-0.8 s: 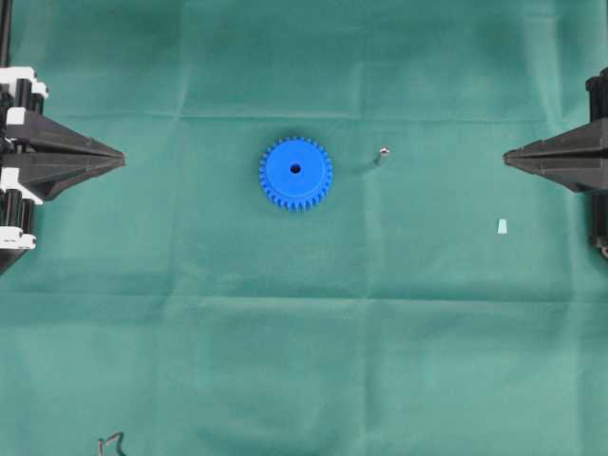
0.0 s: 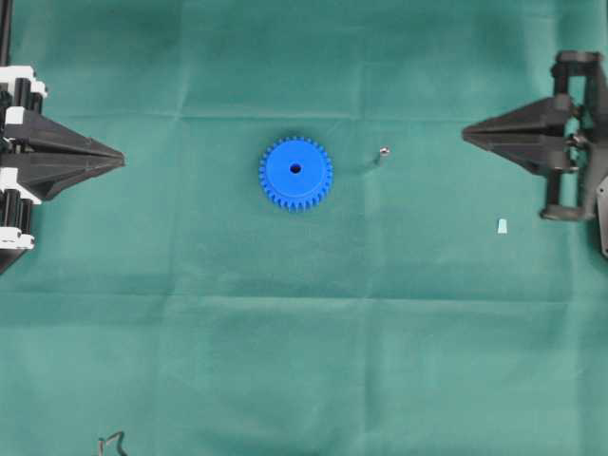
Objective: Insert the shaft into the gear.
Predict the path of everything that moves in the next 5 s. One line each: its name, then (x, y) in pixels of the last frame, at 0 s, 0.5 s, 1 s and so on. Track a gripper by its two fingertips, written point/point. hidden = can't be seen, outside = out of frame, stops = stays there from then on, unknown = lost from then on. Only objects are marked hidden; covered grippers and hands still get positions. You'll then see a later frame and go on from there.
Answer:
small metal shaft: (382, 156) (382, 156) (382, 156) (382, 156) (380, 150) (377, 144) (356, 146) (331, 148) (296, 151) (296, 159) (296, 164)
robot's right gripper: (453, 155)/(455, 138) (387, 187)/(396, 135) (369, 181)/(383, 134) (371, 173)/(378, 146) (373, 166)/(375, 157) (377, 155)/(379, 145) (379, 149)/(382, 139) (314, 164)/(316, 153) (291, 163)/(293, 151) (285, 175)/(286, 164) (284, 177)/(285, 167)

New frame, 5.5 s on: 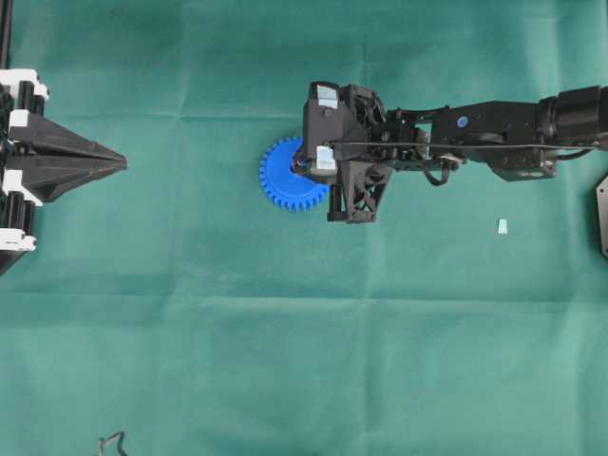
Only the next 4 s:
robot's right gripper: (287, 179)/(288, 169) (288, 185)/(289, 175) (283, 205)/(291, 151) (276, 194)/(285, 133) (283, 182)/(292, 116) (352, 172)/(361, 102) (425, 177)/(431, 108) stops

